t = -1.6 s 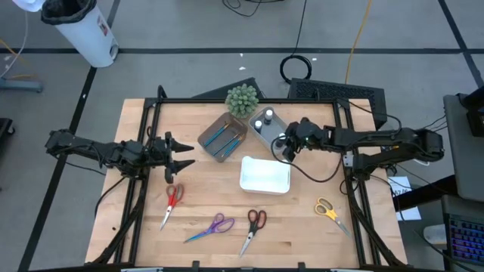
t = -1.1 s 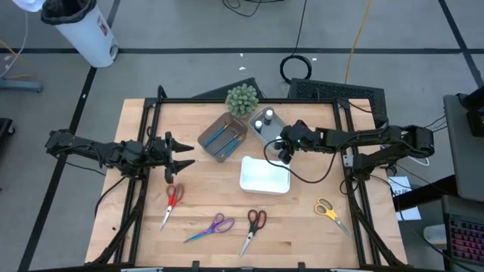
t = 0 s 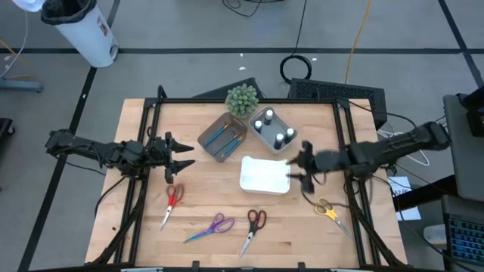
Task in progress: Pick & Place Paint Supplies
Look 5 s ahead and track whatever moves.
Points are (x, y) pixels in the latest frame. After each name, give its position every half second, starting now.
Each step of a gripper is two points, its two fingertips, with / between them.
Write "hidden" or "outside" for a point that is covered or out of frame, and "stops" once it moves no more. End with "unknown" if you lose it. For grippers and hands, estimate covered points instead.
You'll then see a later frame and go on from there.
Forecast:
yellow-handled scissors: (330, 213) (330, 213) (330, 213) (328, 212) (312, 207) (285, 190) (277, 183) (273, 178) (270, 176) (266, 175) (265, 175)
robot's right gripper: (286, 174)/(286, 164) (325, 195)/(327, 188) (324, 198)/(327, 193) (324, 192)/(325, 191) (306, 192)/(306, 192) (279, 180)/(279, 179) (262, 154)/(262, 153) (260, 163)/(260, 163) (260, 166)/(260, 164) (261, 169)/(261, 161) (297, 173)/(298, 170)

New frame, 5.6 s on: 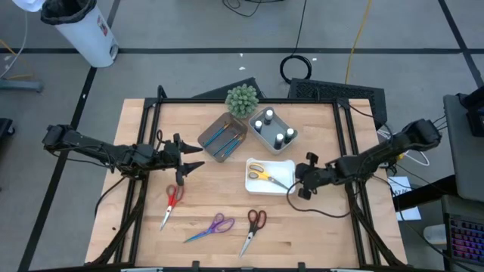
bright red scissors: (172, 202) (172, 202) (172, 202) (172, 202) (171, 203) (170, 204) (171, 201) (172, 200) (180, 191) (209, 175) (231, 173)
robot's left gripper: (203, 150)/(205, 162) (204, 151)/(205, 162) (199, 177)/(200, 188) (186, 190)/(193, 199) (180, 195)/(188, 202) (174, 188)/(183, 194) (178, 188)/(188, 194) (182, 188)/(186, 191) (192, 189)/(193, 190) (218, 178)/(219, 179) (246, 172)/(246, 173)
robot's right gripper: (292, 175)/(292, 174) (287, 172)/(288, 172) (288, 169)/(288, 169) (287, 165)/(287, 165) (287, 165)/(287, 165) (287, 166)/(287, 166) (287, 166)/(287, 166) (287, 166)/(287, 166) (287, 166)/(287, 166) (284, 165)/(284, 165) (277, 164)/(278, 161)

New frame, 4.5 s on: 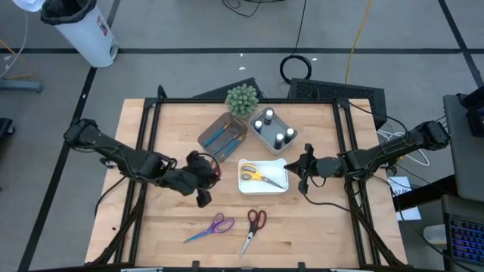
bright red scissors: (209, 175) (231, 173) (252, 172) (261, 171) (261, 170) (260, 168) (260, 169) (261, 173) (260, 176) stops
robot's left gripper: (218, 178)/(219, 179) (246, 172)/(246, 173) (262, 180)/(262, 181) (262, 181)/(262, 183) (262, 178)/(262, 180) (261, 171)/(261, 178) (241, 153)/(245, 173) (237, 155)/(241, 175) stops
robot's right gripper: (284, 165)/(284, 165) (277, 164)/(278, 161) (262, 178)/(263, 164) (253, 174)/(254, 165) (255, 173)/(255, 171) (260, 171)/(260, 170) (265, 178)/(265, 176) (270, 182)/(270, 181) (270, 183)/(270, 180) (269, 184)/(269, 178) (266, 182)/(267, 174)

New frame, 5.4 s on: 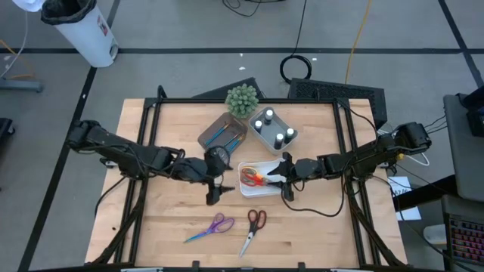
purple scissors with blue blades: (213, 227) (213, 227) (214, 228) (213, 225) (211, 217) (213, 191) (230, 175) (227, 168) stops
robot's left gripper: (233, 167)/(236, 186) (226, 218)/(221, 236) (225, 226)/(223, 243) (227, 223)/(227, 232) (224, 223)/(224, 224) (226, 203)/(226, 203) (235, 185)/(235, 185) (223, 178)/(223, 179) (227, 176)/(227, 176) stops
robot's right gripper: (266, 182)/(266, 174) (266, 182)/(266, 174) (265, 182)/(265, 173) (264, 181)/(264, 173) (263, 181)/(263, 173) (263, 181)/(263, 172) (260, 177)/(259, 168) (250, 179)/(250, 167) (236, 179)/(237, 168) (236, 174)/(237, 170) (236, 172)/(237, 171)

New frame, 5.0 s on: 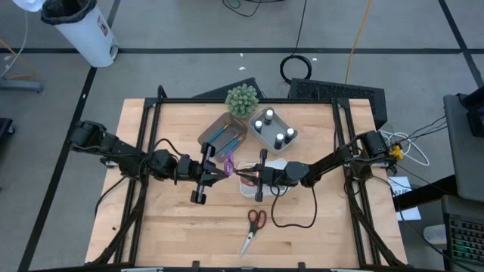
purple scissors with blue blades: (229, 165) (229, 165) (230, 165) (233, 165) (242, 168) (251, 171) (259, 174) (258, 179) (256, 179) (258, 175) (258, 175)
robot's left gripper: (228, 174)/(228, 175) (227, 174)/(227, 174) (228, 175)/(228, 175) (231, 168)/(230, 174) (227, 160)/(226, 182) (222, 154)/(225, 175) stops
robot's right gripper: (236, 172)/(237, 171) (235, 176)/(237, 165) (235, 172)/(235, 170) (235, 172)/(235, 172) (246, 168)/(246, 168) (265, 171)/(265, 170) (274, 183)/(274, 182) (276, 183)/(276, 182) (275, 184)/(275, 179) (267, 180)/(268, 172) (247, 181)/(248, 172)

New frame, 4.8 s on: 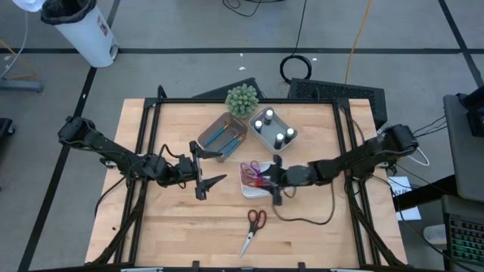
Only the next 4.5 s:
robot's right gripper: (255, 184)/(256, 175) (244, 179)/(246, 172) (245, 175)/(245, 175) (248, 180)/(248, 180) (250, 187)/(250, 187) (250, 187)/(250, 181) (251, 195)/(250, 184) (266, 230)/(261, 220) (268, 227)/(262, 217) (268, 223)/(266, 219)

